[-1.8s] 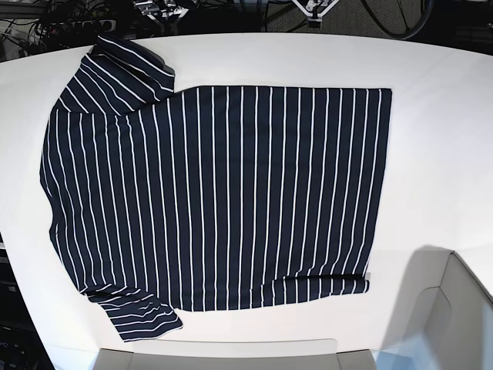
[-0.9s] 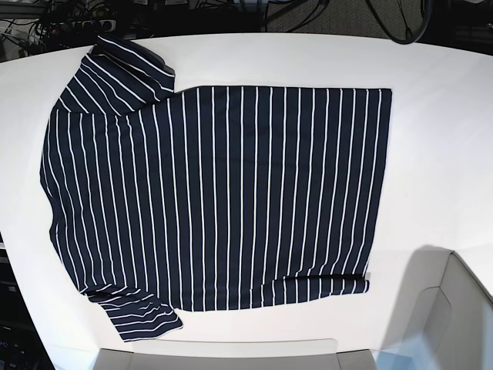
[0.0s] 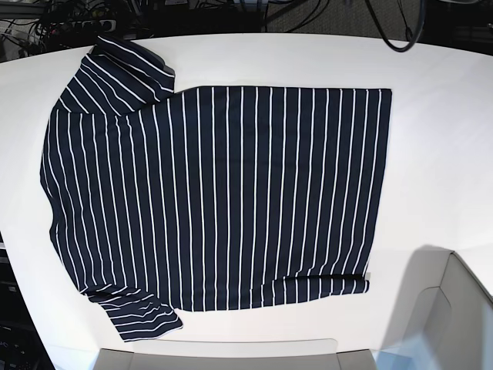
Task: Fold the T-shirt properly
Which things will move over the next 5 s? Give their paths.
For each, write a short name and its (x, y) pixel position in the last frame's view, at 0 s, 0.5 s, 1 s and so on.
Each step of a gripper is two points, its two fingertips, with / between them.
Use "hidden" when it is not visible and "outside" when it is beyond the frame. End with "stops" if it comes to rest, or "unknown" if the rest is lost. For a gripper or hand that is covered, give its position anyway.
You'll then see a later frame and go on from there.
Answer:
navy striped T-shirt: (210, 191) (210, 191) (210, 191) (210, 191) (210, 191) (210, 191) (210, 191) (210, 191) (217, 186) (227, 172) (230, 175)
left gripper: outside (79, 37)/(89, 35) (72, 59)/(89, 61) (86, 59)/(95, 61) (104, 65)/(109, 66) (112, 69)/(117, 69) (112, 69)/(117, 69) (112, 69)/(117, 69) (98, 61)/(103, 62) (88, 56)/(92, 56) (90, 88)/(95, 88)
right gripper: outside (366, 25)/(378, 25) (364, 28)/(377, 28) (364, 28)/(377, 28) (369, 55)/(382, 55) (380, 87)/(391, 86) (386, 100)/(395, 99) (377, 104)/(384, 104) (385, 95)/(390, 96) (397, 72)/(402, 73) (405, 87)/(411, 87)

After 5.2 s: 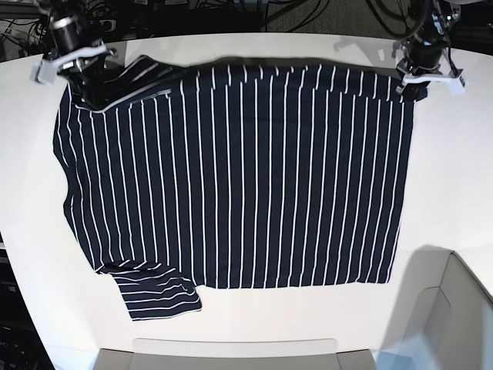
navy striped T-shirt: (230, 180) (230, 195) (231, 206) (232, 212) (233, 215) (232, 215) (232, 215) (233, 209) (235, 190) (235, 178) (234, 166)
left gripper: (92, 104)/(96, 104) (90, 146)/(95, 146) (92, 181)/(98, 180) (97, 204)/(102, 202) (102, 221)/(112, 218) (106, 215)/(122, 212) (106, 193)/(122, 191) (117, 152)/(126, 149) (106, 130)/(113, 127) (83, 142)/(90, 140) (60, 154)/(68, 152)
right gripper: (407, 98)/(413, 99) (406, 136)/(411, 136) (407, 163)/(412, 164) (405, 179)/(410, 182) (398, 191)/(404, 194) (386, 190)/(397, 195) (360, 178)/(377, 181) (364, 157)/(374, 160) (373, 122)/(381, 124) (374, 107)/(382, 110) (374, 92)/(384, 97)

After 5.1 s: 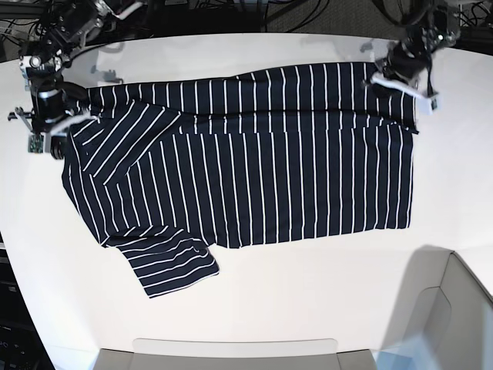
navy striped T-shirt: (234, 163) (232, 163) (230, 163) (232, 155) (233, 143) stops
left gripper: (55, 156)/(63, 155) (81, 191)/(89, 188) (106, 225)/(116, 222) (104, 184)/(114, 180) (89, 198)/(108, 194) (91, 235)/(113, 226) (99, 230)/(117, 229) (110, 237)/(126, 233) (128, 235)/(140, 230) stops
right gripper: (374, 89)/(384, 94) (369, 111)/(380, 114) (364, 132)/(376, 135) (363, 139)/(375, 142) (363, 142)/(375, 145) (363, 143)/(375, 146) (363, 143)/(375, 146) (363, 144)/(375, 147) (369, 175)/(382, 179) (398, 215)/(410, 222) (405, 222)/(416, 233)

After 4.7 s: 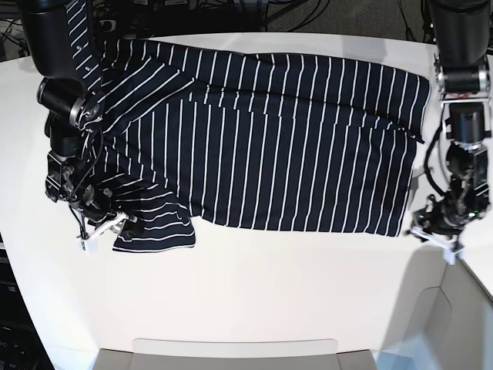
navy striped T-shirt: (235, 141) (235, 141) (235, 141) (234, 141) (237, 142) (241, 143) (246, 144) (249, 138) (251, 122) (246, 117) (243, 117)
left gripper: (127, 235)/(140, 230) (127, 235)/(140, 230) (127, 235)/(140, 230) (129, 233)/(135, 229) (136, 256)/(142, 251) (125, 246)/(130, 242) (114, 237)/(119, 233) (99, 219)/(105, 216) (89, 183)/(95, 181) (89, 152)/(95, 149) (85, 147)/(99, 143)
right gripper: (411, 228)/(423, 238) (401, 219)/(412, 230) (386, 216)/(396, 227) (367, 220)/(372, 226) (385, 222)/(390, 227) (403, 215)/(407, 220) (420, 207)/(425, 213) (433, 191)/(438, 196) (441, 163)/(445, 168) (433, 133)/(438, 138) (424, 119)/(430, 128)

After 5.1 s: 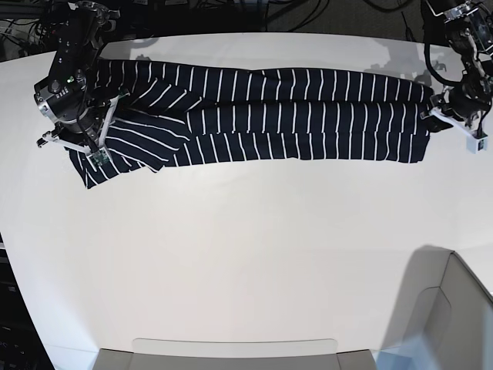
navy striped T-shirt: (243, 117) (243, 117) (240, 117) (238, 119) (263, 125) (271, 122) (245, 122) (233, 123) (226, 123) stops
left gripper: (84, 147)/(100, 143) (82, 148)/(101, 143) (82, 149)/(102, 143) (80, 150)/(101, 144) (74, 150)/(100, 146) (73, 150)/(100, 147) (73, 153)/(100, 150) (72, 155)/(99, 151) (72, 155)/(99, 151) (72, 157)/(99, 153) (73, 164)/(100, 160)
right gripper: (423, 117)/(429, 127) (416, 124)/(422, 133) (405, 123)/(412, 132) (402, 138)/(407, 143) (441, 131)/(446, 138) (450, 133)/(455, 140) (360, 138)/(365, 145) (310, 133)/(317, 142) (287, 123)/(296, 136) (311, 111)/(319, 124) (274, 79)/(280, 91)

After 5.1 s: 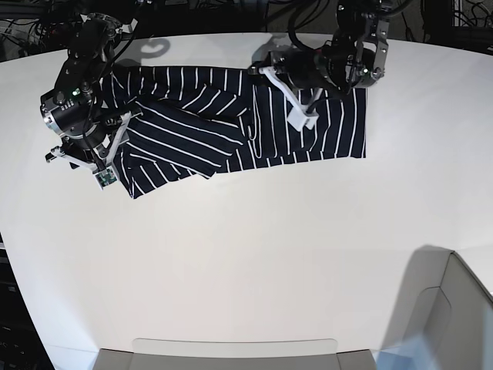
navy striped T-shirt: (226, 123) (227, 123) (227, 123) (230, 123) (233, 127) (216, 150) (260, 139) (270, 133) (252, 138) (234, 142) (248, 136)
left gripper: (74, 166)/(101, 163) (105, 157)/(127, 151) (136, 147)/(153, 139) (165, 140)/(177, 131) (172, 150)/(177, 144) (149, 186)/(155, 182) (226, 180)/(232, 177) (248, 173)/(256, 170) (220, 188)/(229, 185) (193, 203)/(202, 200) (218, 185)/(227, 182)
right gripper: (253, 68)/(257, 80) (255, 69)/(259, 81) (257, 71)/(261, 82) (259, 74)/(263, 84) (263, 78)/(267, 85) (287, 77)/(291, 84) (318, 78)/(324, 86) (349, 89)/(356, 102) (328, 103)/(335, 117) (306, 116)/(313, 131) (316, 88)/(324, 103)

